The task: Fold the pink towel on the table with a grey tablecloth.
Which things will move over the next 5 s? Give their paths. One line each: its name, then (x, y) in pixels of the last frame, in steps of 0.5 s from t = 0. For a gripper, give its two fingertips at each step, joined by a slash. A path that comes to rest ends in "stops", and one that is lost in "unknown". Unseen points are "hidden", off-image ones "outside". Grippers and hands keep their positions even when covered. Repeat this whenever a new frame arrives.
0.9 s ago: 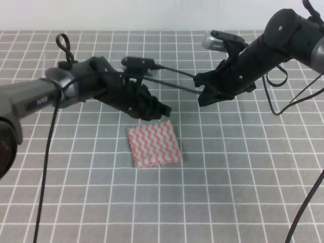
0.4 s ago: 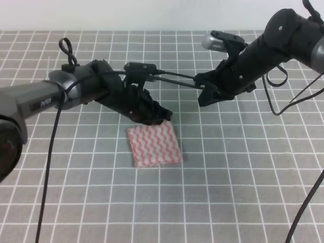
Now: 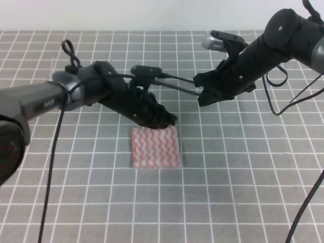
left gripper: (177, 118)/(174, 124) (184, 107)/(181, 113) (151, 77)/(149, 87) (89, 126)/(90, 134) (28, 175)/(32, 182) (26, 199)/(31, 206) (39, 216)/(45, 223) (47, 227)/(53, 234) stops
right gripper: (198, 100)/(201, 105) (199, 100)/(202, 106) (224, 92)/(227, 98) outside outside outside outside outside outside outside outside

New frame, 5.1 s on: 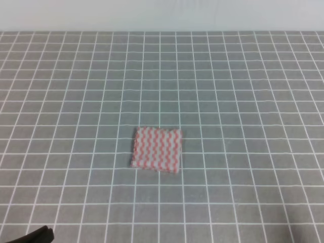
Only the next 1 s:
left gripper: (47, 227)/(53, 234) (26, 215)/(33, 220) outside

